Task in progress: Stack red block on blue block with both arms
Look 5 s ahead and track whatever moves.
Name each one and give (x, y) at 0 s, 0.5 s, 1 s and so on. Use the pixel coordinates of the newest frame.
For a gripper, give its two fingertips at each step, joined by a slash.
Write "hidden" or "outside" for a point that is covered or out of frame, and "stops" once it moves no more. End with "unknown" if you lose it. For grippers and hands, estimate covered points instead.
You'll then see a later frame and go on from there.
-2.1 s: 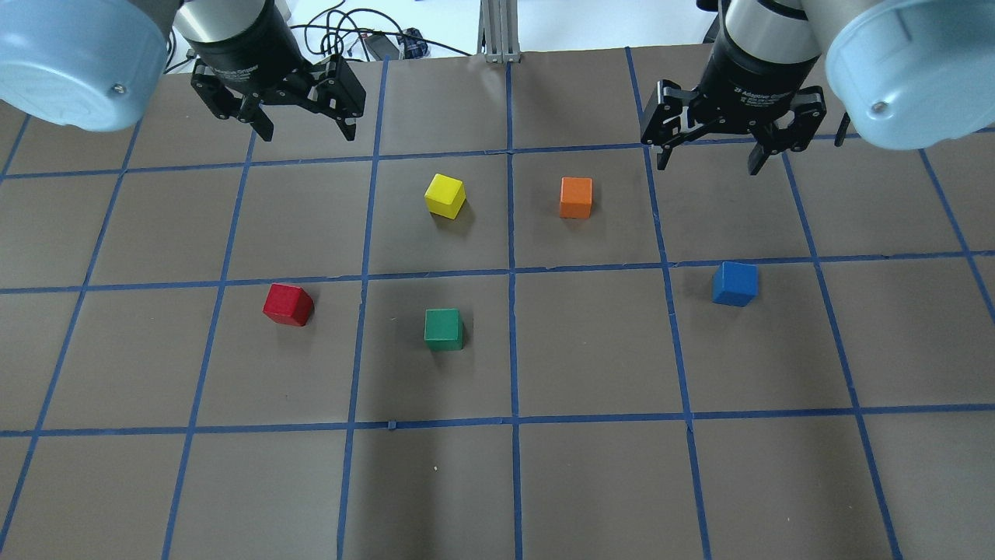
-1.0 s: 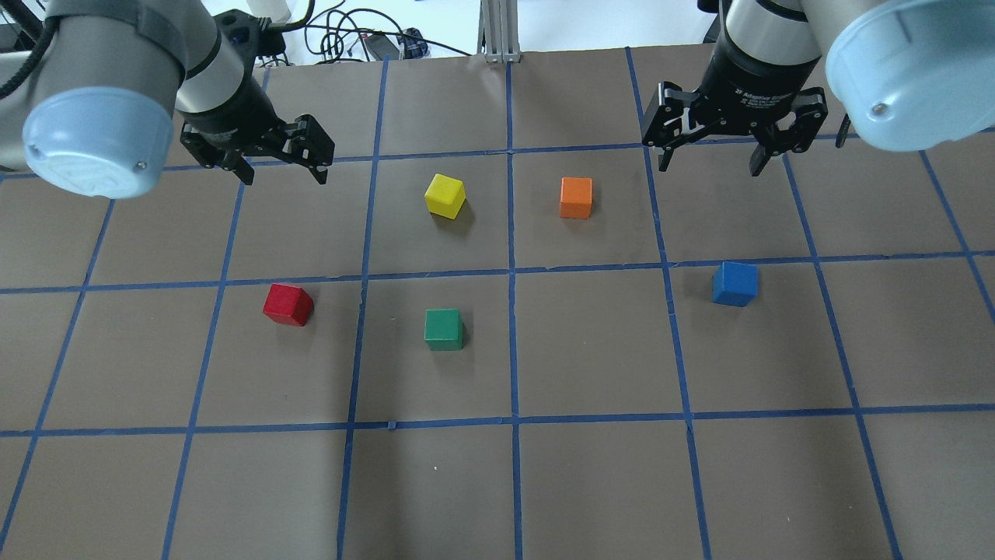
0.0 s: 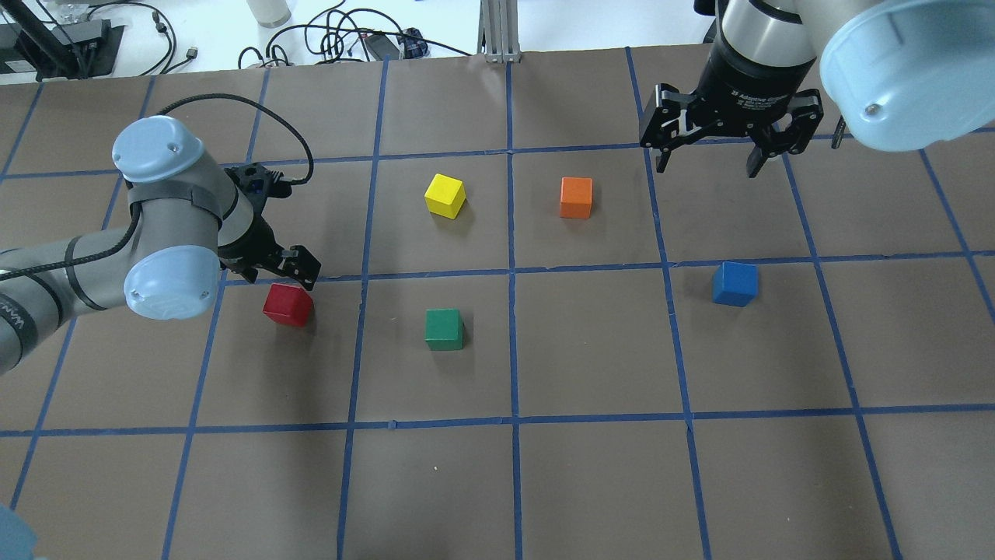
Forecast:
red block: (288, 305) (286, 306) (288, 291) (359, 244) (475, 241) (534, 270) (553, 287) stops
robot's left gripper: (256, 278)/(309, 285) (259, 302)/(307, 311) (272, 290)/(303, 297) (342, 244)/(374, 250) (464, 243)/(499, 243) (518, 273)/(551, 272) (537, 291)/(571, 289) (523, 278)/(580, 275) (459, 229)/(518, 224) (347, 194)/(414, 189) (265, 187)/(337, 184)
robot's right gripper: (664, 165)/(747, 170) (664, 166)/(746, 171) (664, 166)/(746, 171) (663, 167)/(746, 171) (664, 166)/(747, 171) (665, 167)/(748, 171) (665, 166)/(748, 170) (665, 168)/(748, 173) (643, 211)/(722, 215) (596, 243)/(666, 250) (538, 265)/(597, 275)

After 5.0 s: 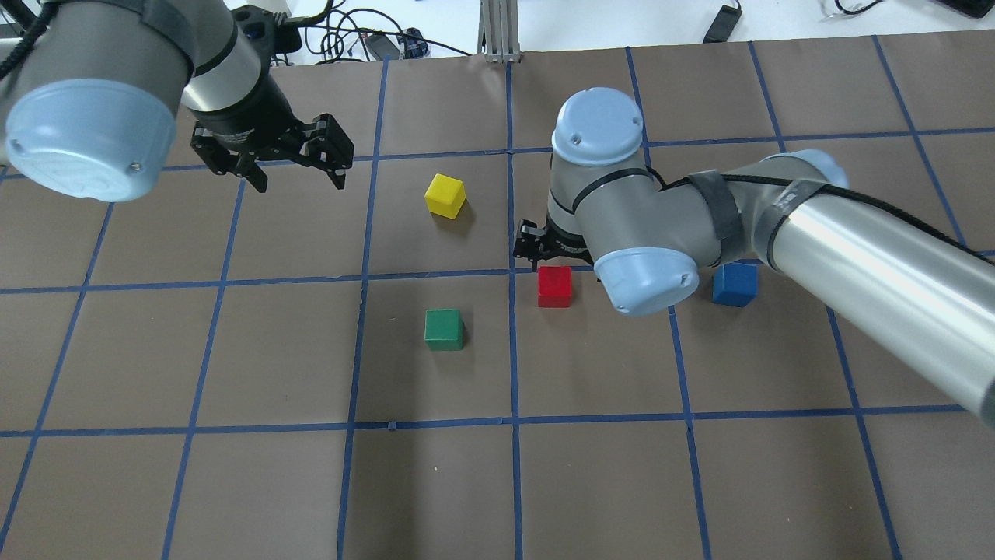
red block: (555, 286) (555, 286) (555, 286) (556, 274) (596, 260) (675, 252) (711, 256) (733, 264) (745, 268) (749, 269) (754, 269)
robot's left gripper: (269, 186)/(341, 183) (253, 193)/(325, 192) (255, 198)/(327, 199) stops
robot's right gripper: (542, 264)/(602, 273) (528, 282)/(583, 291) (530, 289)/(583, 299) (539, 277)/(572, 282) (580, 257)/(614, 261) (657, 251)/(693, 254) (712, 260)/(749, 260) (723, 265)/(759, 266) (727, 268)/(764, 269) stops

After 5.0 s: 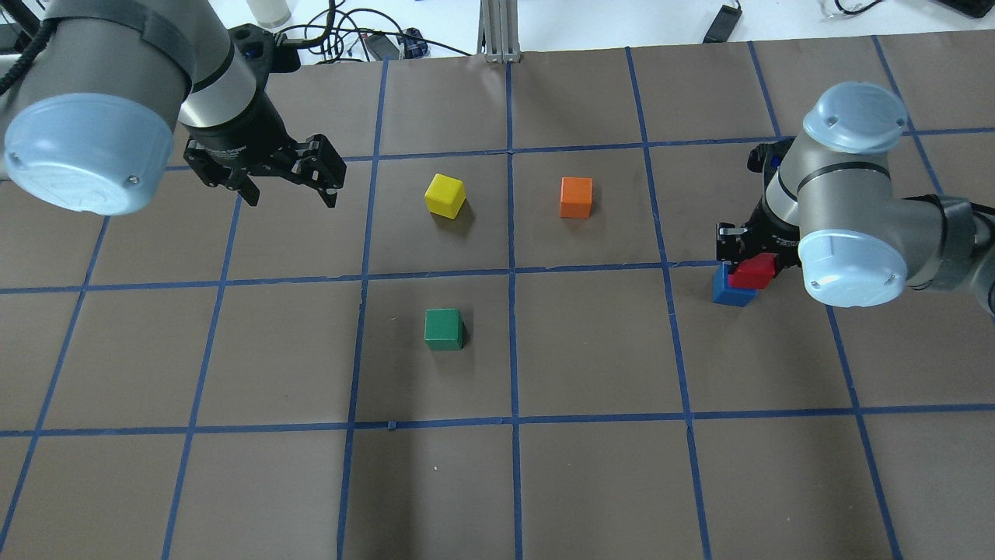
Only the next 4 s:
robot's left gripper: (259, 200)/(331, 201) (259, 200)/(331, 201) (260, 200)/(331, 201) (259, 198)/(330, 199) (259, 196)/(330, 198) (259, 191)/(331, 192) (259, 170)/(332, 172) (258, 165)/(331, 167) (255, 160)/(329, 162)
robot's right gripper: (734, 266)/(771, 270) (731, 264)/(768, 268) (730, 264)/(767, 268) (724, 258)/(783, 263) (739, 226)/(813, 231) (717, 178)/(800, 183) (706, 166)/(788, 172) stops

